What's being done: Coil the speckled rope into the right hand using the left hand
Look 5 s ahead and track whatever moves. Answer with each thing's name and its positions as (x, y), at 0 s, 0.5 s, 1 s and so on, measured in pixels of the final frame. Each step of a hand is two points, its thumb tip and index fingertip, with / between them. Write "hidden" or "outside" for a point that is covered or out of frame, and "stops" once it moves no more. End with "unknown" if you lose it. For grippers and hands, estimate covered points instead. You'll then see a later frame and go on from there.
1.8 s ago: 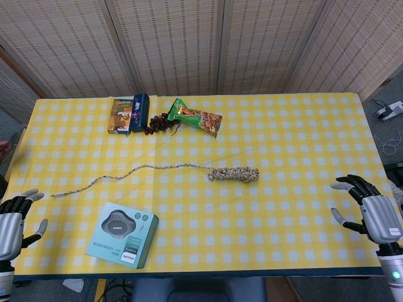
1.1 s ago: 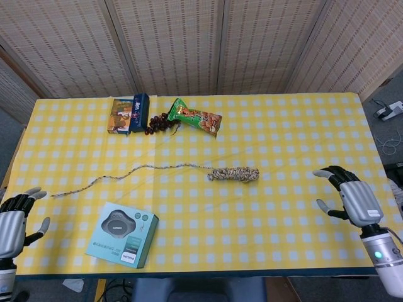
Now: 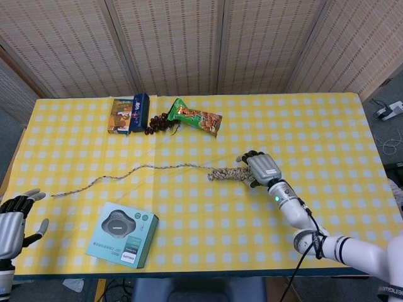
speckled rope: (199, 171) (199, 171) (199, 172) (200, 170) (203, 167) (208, 163) (209, 159) (210, 157) stops
left hand: (47, 220)/(45, 194) (48, 221)/(45, 196) (48, 222)/(46, 197) (53, 212)/(51, 187) (79, 186)/(82, 162) (108, 181)/(112, 164) (122, 181)/(127, 168) (125, 182)/(130, 170) (123, 182)/(129, 169) (120, 179)/(125, 165) (118, 176)/(122, 161)
right hand: (246, 181)/(237, 160) (242, 182)/(234, 162) (238, 182)/(233, 164) (238, 180)/(234, 164) (241, 176)/(238, 160) (244, 170)/(242, 156) (245, 166)/(244, 151) (244, 163)/(243, 149) stops

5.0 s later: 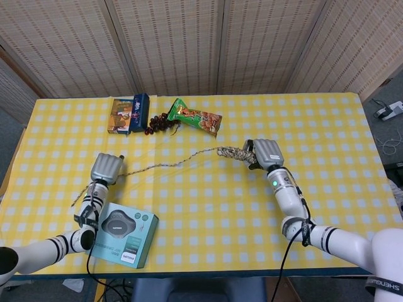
speckled rope: (212, 155) (213, 155) (216, 154) (220, 153) (220, 153) (220, 153) (219, 152) (214, 149) (192, 145) (172, 148) (158, 160)
left hand: (118, 176)/(122, 161) (122, 176)/(123, 167) (120, 176)/(121, 170) (119, 176)/(120, 171) (120, 176)/(120, 172) (120, 177)/(121, 173) (118, 174)/(119, 170) (114, 167)/(114, 163) (106, 158)/(105, 154) (122, 154)/(122, 150) (155, 152)/(155, 146)
right hand: (246, 162)/(244, 148) (246, 163)/(245, 148) (249, 161)/(249, 147) (251, 160)/(252, 146) (252, 160)/(253, 146) (251, 161)/(252, 146) (250, 160)/(250, 145) (243, 157)/(242, 142) (217, 153)/(217, 138) (189, 155)/(188, 140) (167, 164)/(163, 149)

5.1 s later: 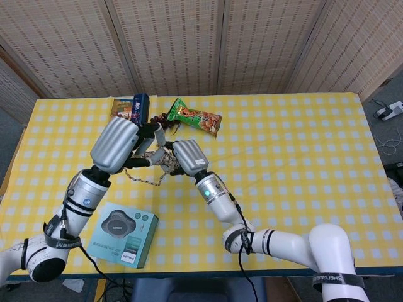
speckled rope: (156, 163) (148, 174) (156, 173) (172, 156) (186, 139) (192, 126) (187, 131) (169, 142) (161, 153) (155, 162) (151, 167)
left hand: (162, 151)/(162, 145) (162, 134)/(162, 129) (137, 126)/(135, 121) (111, 141)/(110, 137) (102, 155)/(102, 151) (97, 160)/(97, 156) (111, 151)/(111, 147) (135, 142)/(134, 138) (152, 135)/(152, 130) (162, 129)/(161, 124) (159, 124)/(158, 119)
right hand: (162, 166)/(159, 151) (154, 181)/(149, 166) (165, 181)/(161, 165) (183, 164)/(182, 145) (197, 149)/(198, 127) (205, 135)/(209, 117) (194, 136)/(196, 119) (177, 149)/(176, 131) (166, 161)/(164, 144) (158, 171)/(154, 154) (154, 176)/(149, 159)

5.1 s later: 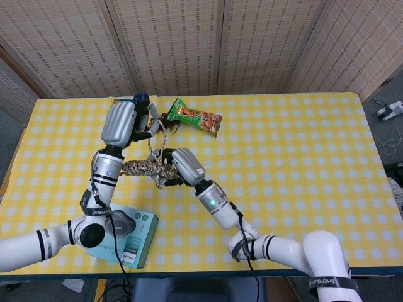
speckled rope: (150, 167) (155, 165) (162, 155) (173, 143) (179, 131) (184, 127) (172, 133) (160, 148) (152, 159) (149, 165) (146, 169)
left hand: (157, 123)/(157, 118) (138, 123)/(137, 120) (120, 137)/(119, 133) (109, 142)/(108, 138) (104, 135)/(103, 131) (115, 131)/(115, 127) (131, 133)/(131, 128) (144, 133)/(145, 128) (154, 133)/(155, 127) (149, 130)/(148, 125) (133, 127)/(132, 123)
right hand: (153, 177)/(149, 159) (161, 177)/(159, 156) (170, 167)/(167, 145) (180, 155)/(179, 131) (188, 143)/(191, 123) (192, 135)/(195, 117) (180, 143)/(181, 125) (167, 156)/(164, 140) (156, 166)/(153, 150) (154, 173)/(149, 156) (153, 178)/(150, 159)

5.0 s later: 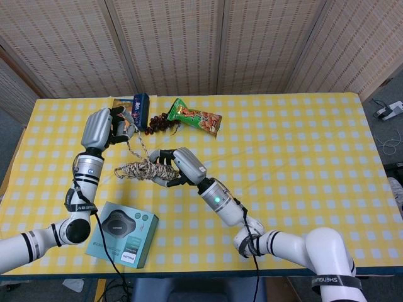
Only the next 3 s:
speckled rope: (146, 169) (151, 155) (162, 142) (168, 139) (183, 142) (210, 145) (227, 147)
left hand: (133, 127)/(132, 123) (123, 137)/(123, 133) (120, 142)/(120, 138) (111, 147)/(111, 138) (94, 157)/(92, 126) (65, 164)/(61, 135) (43, 187)/(37, 159)
right hand: (153, 178)/(150, 159) (156, 165)/(156, 145) (169, 154)/(166, 133) (173, 149)/(172, 129) (188, 151)/(185, 131) (216, 155)/(213, 135) (233, 157)/(231, 137)

